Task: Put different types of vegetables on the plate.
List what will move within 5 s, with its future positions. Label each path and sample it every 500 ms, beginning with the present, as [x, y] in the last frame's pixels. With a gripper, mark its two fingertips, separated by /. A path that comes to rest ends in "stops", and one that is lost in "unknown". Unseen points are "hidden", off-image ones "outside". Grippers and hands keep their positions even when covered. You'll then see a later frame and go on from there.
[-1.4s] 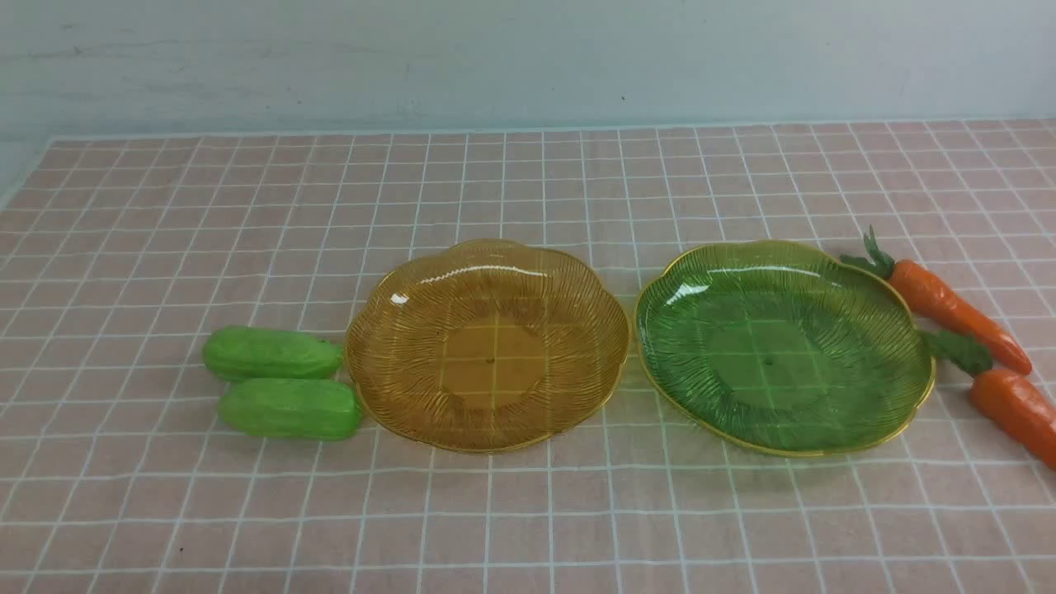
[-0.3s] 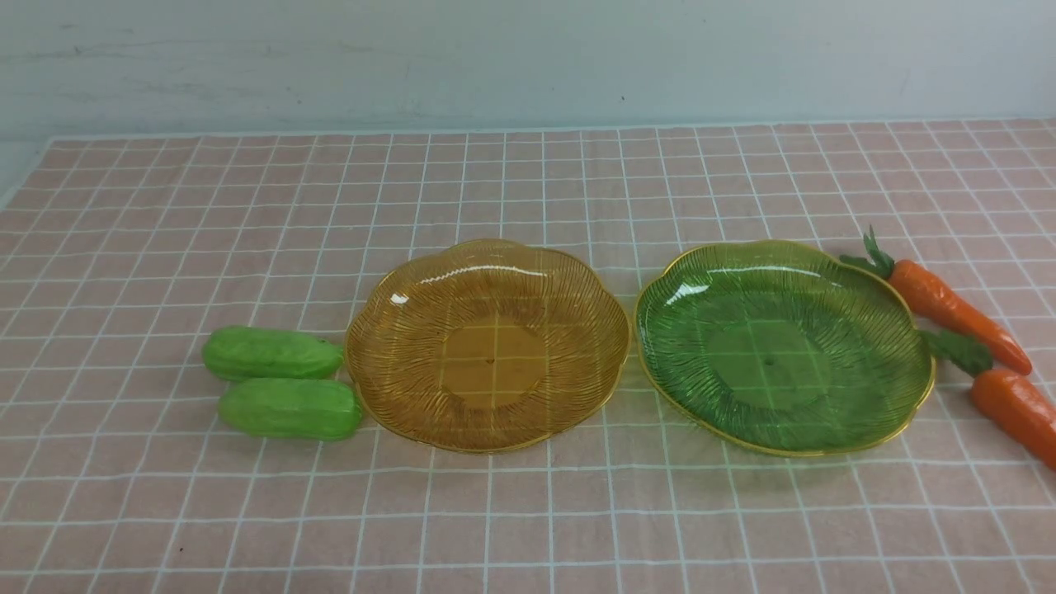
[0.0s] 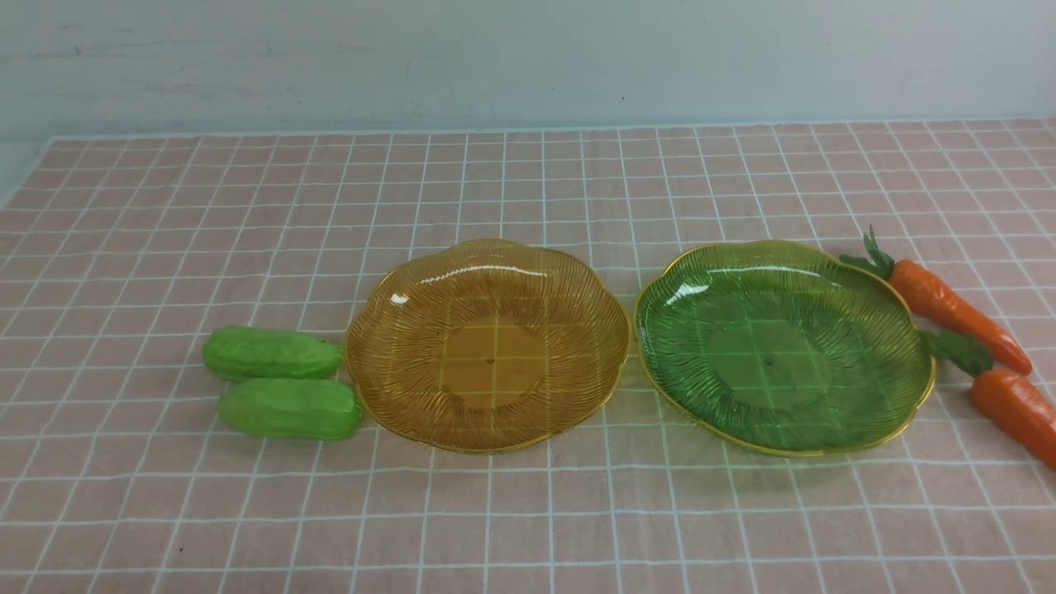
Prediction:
orange toy carrot: [1013, 403] [1013, 403] [1013, 403] [1015, 401] [1018, 396] [1022, 391] [940, 340] [845, 301] [816, 328] [787, 354] [776, 365]
orange toy carrot: [945, 305] [945, 305] [945, 305] [946, 305] [946, 303] [947, 301] [949, 301] [954, 298] [962, 287] [970, 276] [909, 233]
robot's left gripper: outside outside [134, 567]/[134, 567] outside outside outside outside outside outside outside [208, 543]/[240, 531]
robot's right gripper: outside outside outside outside [1018, 461]/outside [1037, 459]/outside [1044, 382]/outside [791, 334]/[837, 331] [929, 317]/[1011, 294] [966, 318]/[994, 308] [826, 305]/[871, 307]

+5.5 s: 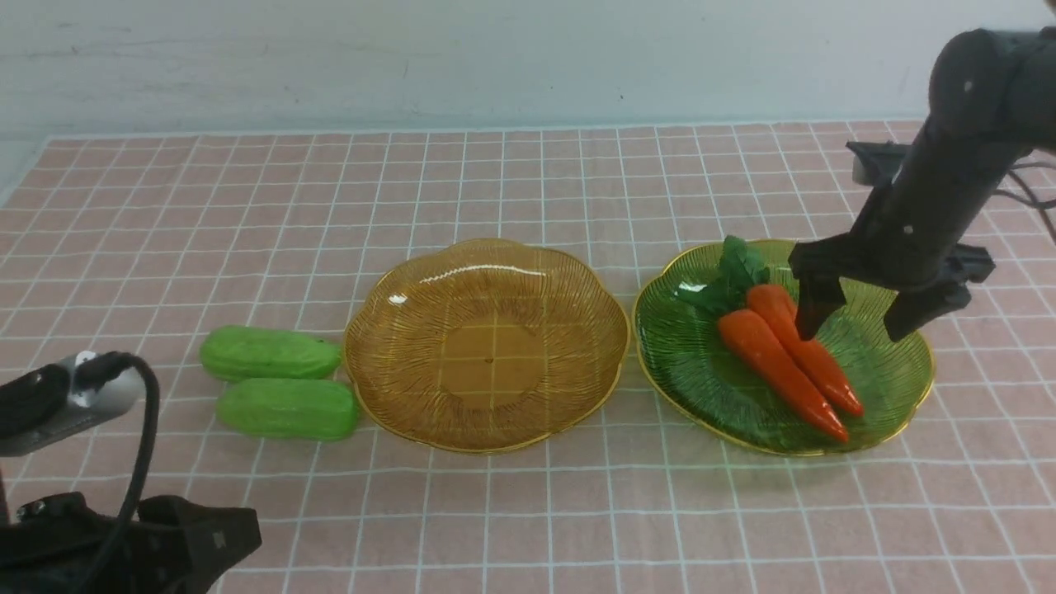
green toy cucumber: [290, 408] [290, 408] [292, 401] [291, 397] [284, 399] [358, 326] [446, 355] [452, 328] [462, 327] [474, 323] [460, 333]
green toy cucumber: [271, 355] [271, 355] [271, 352] [271, 351] [271, 353] [269, 356] [269, 356] [269, 356] [269, 356] [285, 337] [307, 302]
robot's left gripper: [184, 414]/[229, 387] [245, 445]/[279, 373] [266, 415]/[275, 378] [261, 402]/[272, 375] [350, 285]/[369, 267] [408, 296]/[443, 271] [244, 287]/[275, 233] [235, 346]/[251, 293] [229, 356]/[244, 306] [244, 341]/[254, 312] [281, 246]/[304, 224]
robot's right gripper: [848, 341]/[933, 342] [848, 340]/[927, 342] [837, 339]/[914, 343] [833, 339]/[908, 343] [829, 339]/[904, 343] stops

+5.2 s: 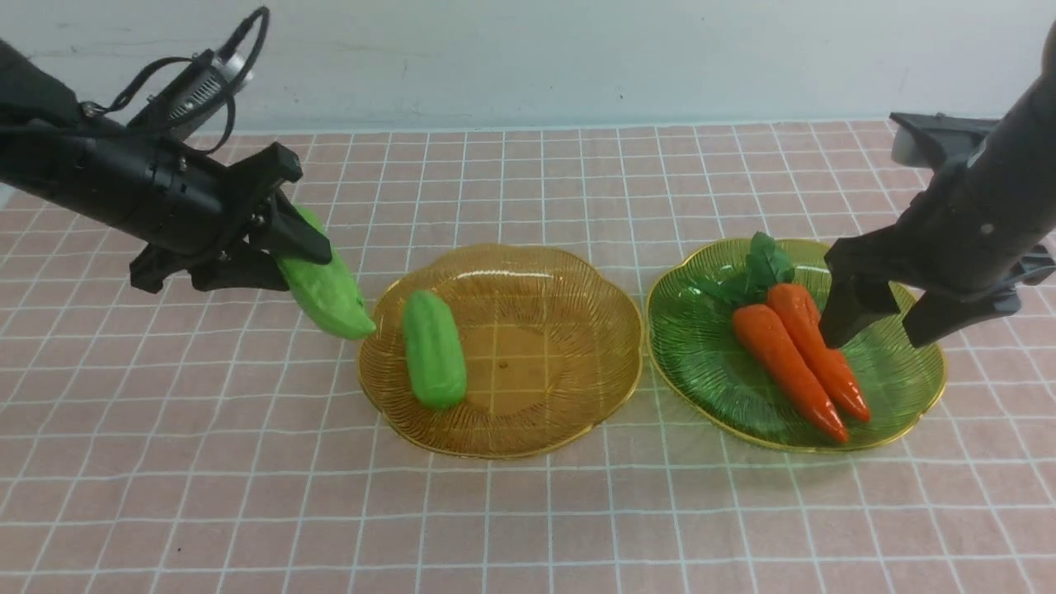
green toy cucumber: [322, 277] [400, 291] [478, 306] [506, 308] [516, 303] stops
robot's left gripper: [288, 253]/[317, 236] [429, 278]/[461, 274] [466, 287]/[519, 283] [479, 258]/[516, 256] [496, 257]/[496, 257] [471, 204]/[471, 204] [362, 124]/[362, 124] [134, 347]/[134, 347] [78, 399]/[78, 399] [93, 479]/[93, 479] [57, 590]/[57, 590]
robot's right gripper: [827, 341]/[900, 341] [879, 286]/[915, 285] outside outside outside outside outside stops

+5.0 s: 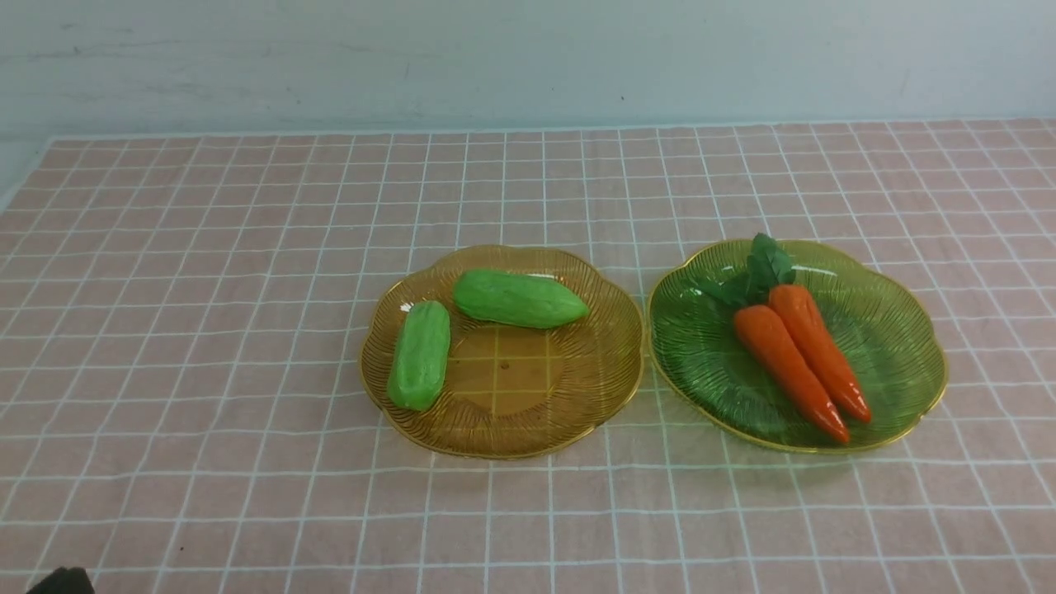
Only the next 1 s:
robot's left gripper: [55, 585]/[55, 585] outside outside

